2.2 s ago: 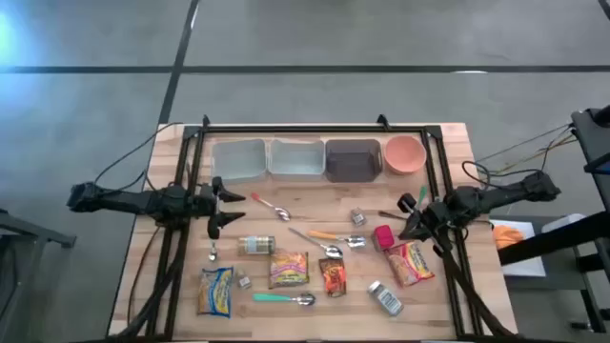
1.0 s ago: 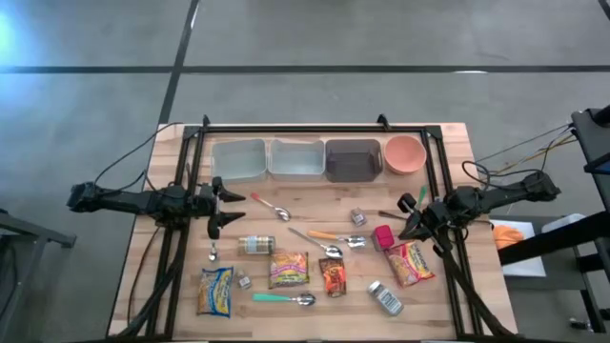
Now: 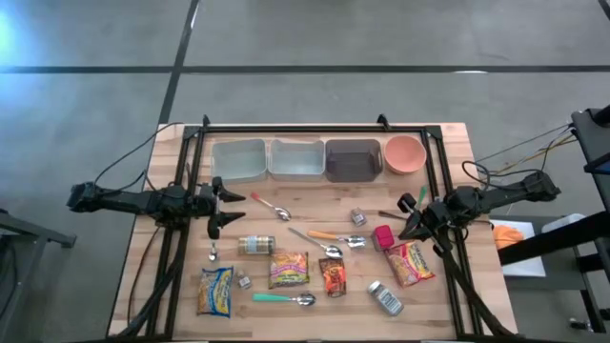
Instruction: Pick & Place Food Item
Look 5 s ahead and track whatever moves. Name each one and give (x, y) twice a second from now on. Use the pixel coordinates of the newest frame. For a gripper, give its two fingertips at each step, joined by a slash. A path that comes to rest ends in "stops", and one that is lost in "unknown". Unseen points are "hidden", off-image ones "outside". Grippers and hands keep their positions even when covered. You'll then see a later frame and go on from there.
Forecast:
robot's left gripper: (246, 200)/(245, 215) (246, 200)/(245, 215) (246, 200)/(245, 211) (246, 200)/(245, 210) (244, 202)/(239, 209) (256, 199)/(256, 210) (259, 193)/(260, 208) (256, 182)/(260, 198) (256, 175)/(259, 193) stops
robot's right gripper: (398, 240)/(398, 239) (415, 218)/(414, 217) (409, 219)/(408, 218) (401, 221)/(401, 221) (400, 218)/(399, 218) (388, 209)/(387, 208) (394, 201)/(394, 200) (383, 213)/(384, 213) (394, 222)/(394, 222) (384, 221)/(397, 217) (378, 230)/(395, 225)

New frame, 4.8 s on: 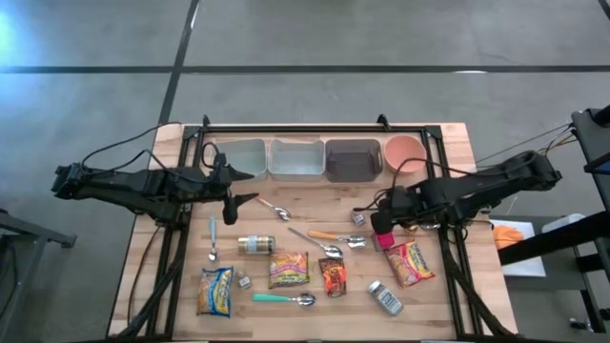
small magenta box: (383, 237) (383, 237) (385, 238) (385, 237) hidden hidden hidden (336, 156) (316, 155) (310, 159) (309, 164)
robot's right gripper: (382, 228)/(398, 224) (374, 234)/(391, 228) (378, 237)/(394, 230) (377, 237)/(393, 230) (380, 241)/(395, 235) (383, 239)/(395, 234) (364, 194)/(374, 187) (336, 163)/(344, 154) (317, 162)/(320, 150) (313, 171)/(313, 159) (311, 173)/(311, 162)

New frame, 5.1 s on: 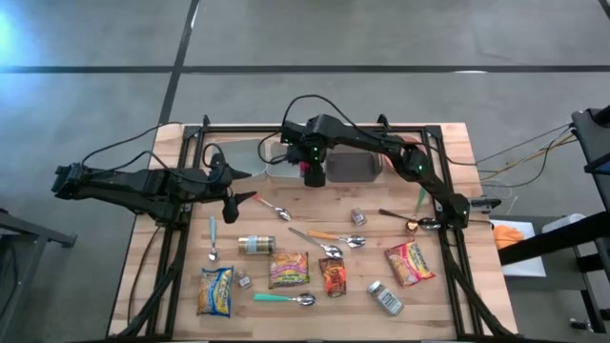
robot's left gripper: (252, 176)/(257, 192) (252, 176)/(257, 193) (252, 176)/(257, 193) (252, 176)/(257, 193) (252, 176)/(256, 193) (251, 176)/(256, 193) (251, 172)/(257, 188) (254, 166)/(261, 179) stops
robot's right gripper: (312, 174)/(312, 162) (314, 177)/(314, 166) (315, 180)/(315, 169) (314, 184)/(315, 167) (315, 185)/(316, 165) (316, 180)/(318, 160) (328, 180)/(337, 160) (361, 200)/(375, 180) (383, 218)/(397, 202) (401, 226)/(414, 209) (398, 223)/(411, 206)

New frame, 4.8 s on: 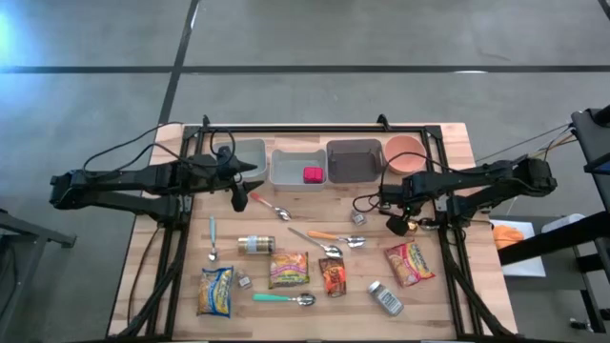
dark metal spoon: (411, 219) (411, 219) (411, 219) (410, 222) (410, 224) (407, 216) (399, 194) (385, 179) (369, 166) (359, 159) (358, 162)
robot's right gripper: (399, 225)/(411, 208) (403, 224)/(416, 208) (401, 223)/(410, 212) (403, 219)/(405, 216) (404, 217)/(404, 217) (402, 211)/(402, 210) (392, 189)/(392, 189) (373, 166)/(373, 166) (357, 160)/(357, 160) (353, 164)/(353, 164) (351, 169)/(351, 169)

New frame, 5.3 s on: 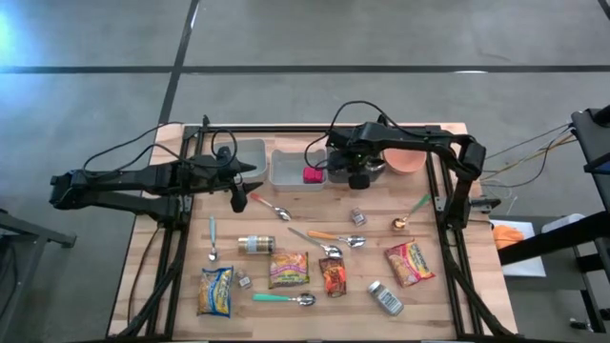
dark gray plastic bin: (355, 161) (361, 163) (362, 163) (362, 163) (362, 163) (363, 164) (364, 165) stops

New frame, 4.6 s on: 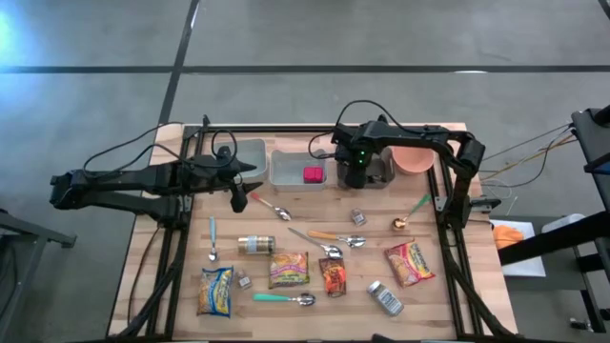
robot's right gripper: (355, 171)/(355, 171) (358, 172)/(358, 171) (358, 177)/(358, 177) (356, 176)/(356, 176) (356, 178)/(356, 178) (354, 183)/(356, 177) (353, 181)/(357, 171) (354, 173)/(359, 162) (367, 174)/(374, 163) (385, 198)/(388, 185) (404, 206)/(417, 200)

